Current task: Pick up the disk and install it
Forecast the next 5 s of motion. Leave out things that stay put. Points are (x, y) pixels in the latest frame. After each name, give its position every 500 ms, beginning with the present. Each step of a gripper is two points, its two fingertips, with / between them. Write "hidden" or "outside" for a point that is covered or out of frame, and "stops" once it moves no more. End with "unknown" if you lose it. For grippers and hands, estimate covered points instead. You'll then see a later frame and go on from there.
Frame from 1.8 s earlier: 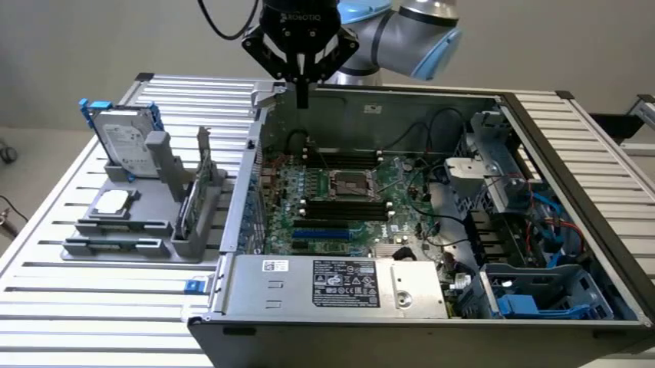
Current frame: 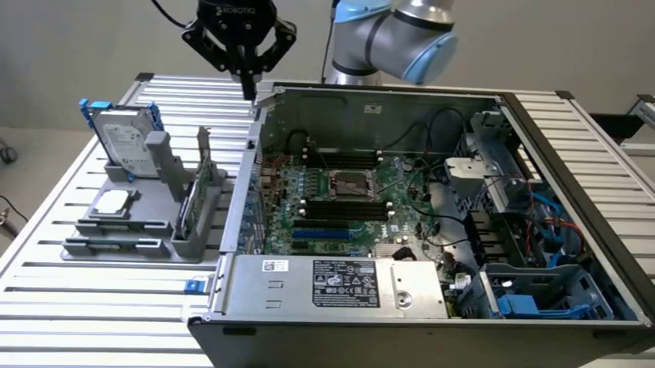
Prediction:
gripper: (254, 102)/(253, 102) (238, 100)/(238, 100) (223, 99)/(223, 99) (208, 98)/(208, 98) (193, 98)/(193, 98) (178, 97)/(178, 97) (163, 96)/(163, 96) (149, 96)/(149, 96) (136, 96)/(135, 96) (122, 95)/(122, 95) (110, 95)/(109, 95)

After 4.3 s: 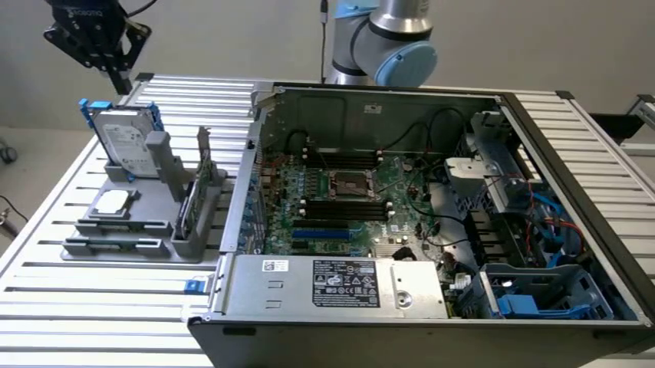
gripper: (128, 96)/(127, 96) (115, 95)/(114, 95) (102, 94)/(101, 94) (99, 94)/(98, 94) stops

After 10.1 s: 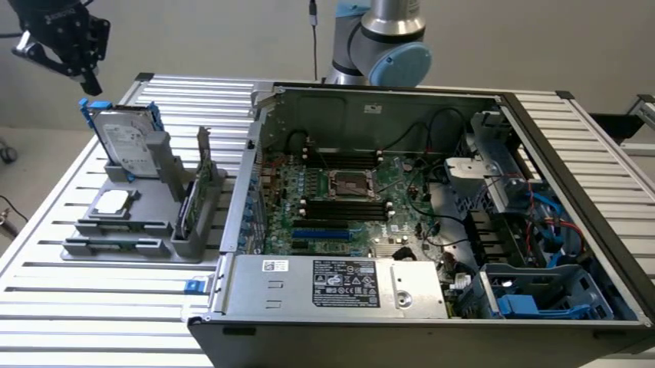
gripper: (97, 97)/(97, 97) (97, 97)/(97, 97) (98, 96)/(98, 97) (98, 96)/(98, 96) (98, 95)/(98, 95) (98, 95)/(98, 95) (102, 92)/(95, 100) (106, 93)/(94, 107) (108, 98)/(97, 112) (111, 100)/(98, 118) (111, 104)/(99, 122)

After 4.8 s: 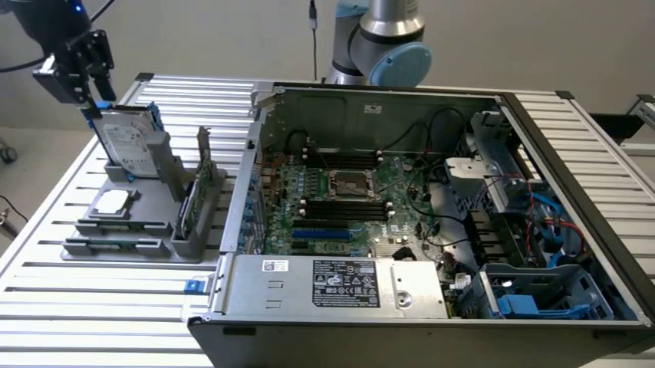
gripper: (111, 103)/(99, 121) (111, 106)/(100, 124) (113, 110)/(102, 128) (114, 114)/(104, 132) (115, 117)/(105, 135) stops

